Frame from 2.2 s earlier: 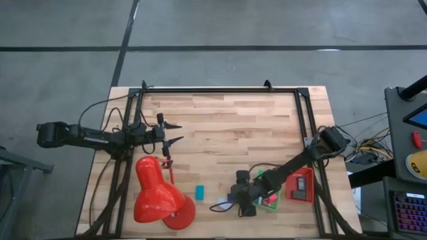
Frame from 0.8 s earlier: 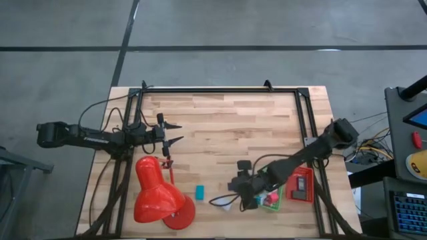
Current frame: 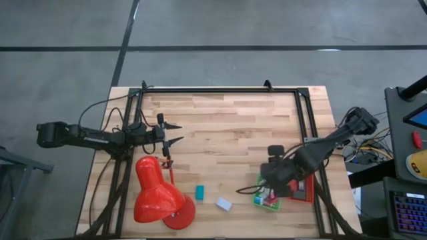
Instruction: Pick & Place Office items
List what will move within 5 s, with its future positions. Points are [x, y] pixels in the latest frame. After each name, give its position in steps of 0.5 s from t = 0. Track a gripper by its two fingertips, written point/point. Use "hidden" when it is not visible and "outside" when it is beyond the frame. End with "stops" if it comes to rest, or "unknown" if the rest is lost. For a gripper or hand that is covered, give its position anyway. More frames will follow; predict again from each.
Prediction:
robot's right gripper: [269, 177]/[268, 169] [287, 182]/[286, 174] [300, 185]/[298, 178] [299, 186]/[297, 179] [299, 186]/[297, 179] [299, 187]/[297, 179] [299, 188]/[297, 178] [292, 186]/[289, 176] [250, 176]/[249, 164] [228, 185]/[229, 173] [224, 202]/[223, 190]

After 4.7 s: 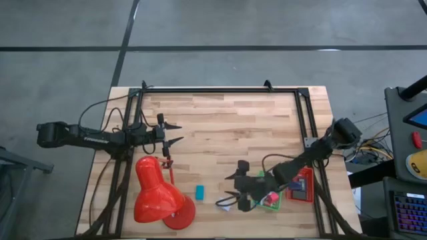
robot's right gripper: [225, 190]/[225, 179] [223, 212]/[222, 199] [222, 222]/[220, 209] [224, 219]/[222, 206] [224, 213]/[222, 201] stops

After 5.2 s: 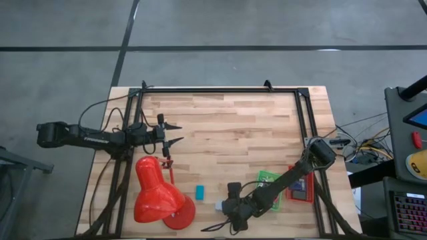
white box: [223, 206] [222, 207] [220, 207] [216, 201] [215, 201] [211, 198] [211, 198] [211, 196] [210, 193] [211, 190] [210, 189]
robot's right gripper: [226, 211]/[225, 202] [226, 211]/[226, 204] [224, 212]/[223, 204] [220, 204]/[220, 197] [221, 201]/[217, 195] [218, 195]/[214, 192] [217, 191]/[212, 193] [216, 190]/[212, 193] [213, 188]/[209, 191] [212, 185]/[211, 193] [211, 185]/[212, 192]

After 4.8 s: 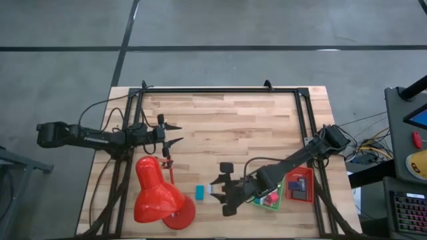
white box: [210, 189] [210, 189] [210, 190] [209, 193] [235, 187] [263, 182] [290, 183] [301, 187] [297, 190] stops
robot's right gripper: [211, 185]/[211, 193] [211, 185]/[212, 192] [215, 187]/[210, 187] [215, 194]/[212, 187] [234, 188]/[232, 181] [268, 184]/[268, 176] [300, 186]/[299, 178] [310, 193]/[310, 186] [302, 196]/[303, 189] stops

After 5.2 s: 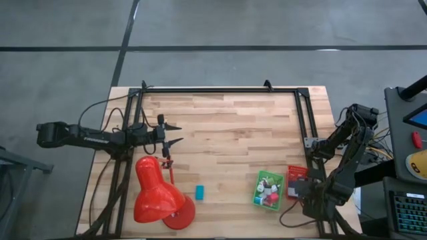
robot's right gripper: [302, 198]/[302, 190] [301, 202]/[303, 188] [293, 199]/[297, 182] [274, 183]/[279, 163] [256, 170]/[265, 155] [227, 185]/[227, 166] [213, 180]/[213, 164] [206, 194]/[202, 178] [203, 197]/[196, 183] [205, 196]/[193, 187] [205, 196]/[192, 187]

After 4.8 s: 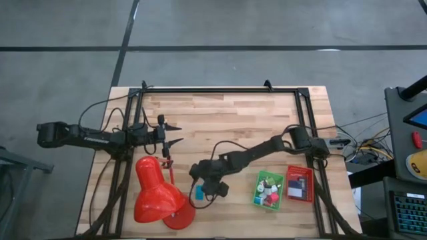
teal box: [199, 193] [199, 193] [199, 193] [200, 193] [202, 193] [206, 191] [207, 190] [207, 188] [207, 184] [207, 175] [220, 171]
robot's right gripper: [205, 195]/[192, 186] [204, 196]/[192, 188] [204, 197]/[194, 190] [204, 197]/[196, 192] [205, 197]/[199, 193] [211, 196]/[206, 191] [214, 196]/[210, 191] [212, 195]/[208, 191] [209, 189]/[205, 184] [206, 178]/[204, 171] [219, 172]/[218, 164]

